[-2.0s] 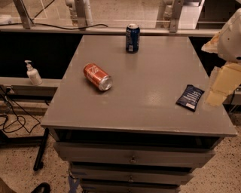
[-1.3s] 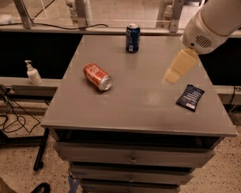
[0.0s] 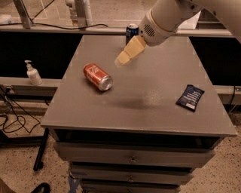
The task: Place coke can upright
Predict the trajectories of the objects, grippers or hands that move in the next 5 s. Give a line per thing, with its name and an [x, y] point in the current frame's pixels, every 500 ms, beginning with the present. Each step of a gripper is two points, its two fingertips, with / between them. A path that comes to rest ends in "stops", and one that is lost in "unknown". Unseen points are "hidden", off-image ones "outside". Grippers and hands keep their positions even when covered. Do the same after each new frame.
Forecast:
red coke can: [98, 77] [98, 77] [98, 77] [97, 79] [99, 80] [102, 80] [112, 82] [124, 85] [129, 86] [134, 87] [132, 86]
robot gripper: [117, 64]/[142, 35] [91, 67]/[122, 40] [65, 75]/[97, 48] [63, 87]/[94, 59] [67, 91]/[93, 64] [74, 89]/[92, 67] [81, 84]/[90, 70] [87, 79]/[93, 69] [85, 79]/[109, 57] [90, 80]/[119, 53] [100, 79]/[134, 51]

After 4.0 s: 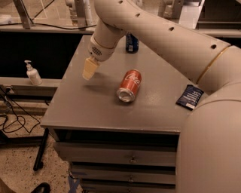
red coke can: [129, 86] [134, 87] [132, 86] [131, 86] [132, 86] [131, 86] [131, 86] [131, 86] [134, 87] [134, 87] [131, 86]
robot gripper: [85, 79]/[109, 57] [90, 80]/[119, 53] [100, 79]/[134, 51] [113, 75]/[150, 52] [119, 74]/[160, 56] [121, 74]/[167, 61] [116, 73]/[166, 66] [110, 71]/[162, 69] [107, 74]/[159, 75] [105, 78]/[156, 83] [111, 83]/[151, 88]

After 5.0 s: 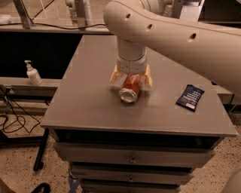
red coke can: [131, 86] [135, 84] [138, 82] [139, 72] [136, 46] [136, 34] [133, 31] [131, 33] [132, 37] [130, 38] [129, 39]
robot gripper: [111, 83]/[151, 88] [121, 85]/[149, 88] [125, 84]/[149, 85] [127, 73]/[150, 74] [124, 44]/[146, 47] [124, 30]/[143, 36] [120, 26]/[137, 30] [117, 29]/[131, 29] [119, 35]/[129, 31] [117, 40]/[128, 29] [115, 45]/[127, 27]

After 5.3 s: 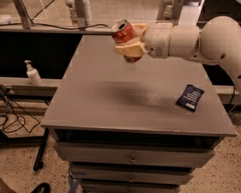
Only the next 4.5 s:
red coke can: [127, 41] [129, 49] [134, 53] [140, 58] [143, 64] [145, 69] [146, 73] [148, 75] stops
robot gripper: [115, 49]/[126, 29] [118, 55]/[128, 36] [124, 60]/[133, 40] [130, 64]/[138, 46] [133, 70]/[142, 53] [135, 74]/[143, 58] [137, 78]/[145, 62] [139, 82]/[147, 64] [140, 90]/[150, 63] [147, 90]/[158, 54]

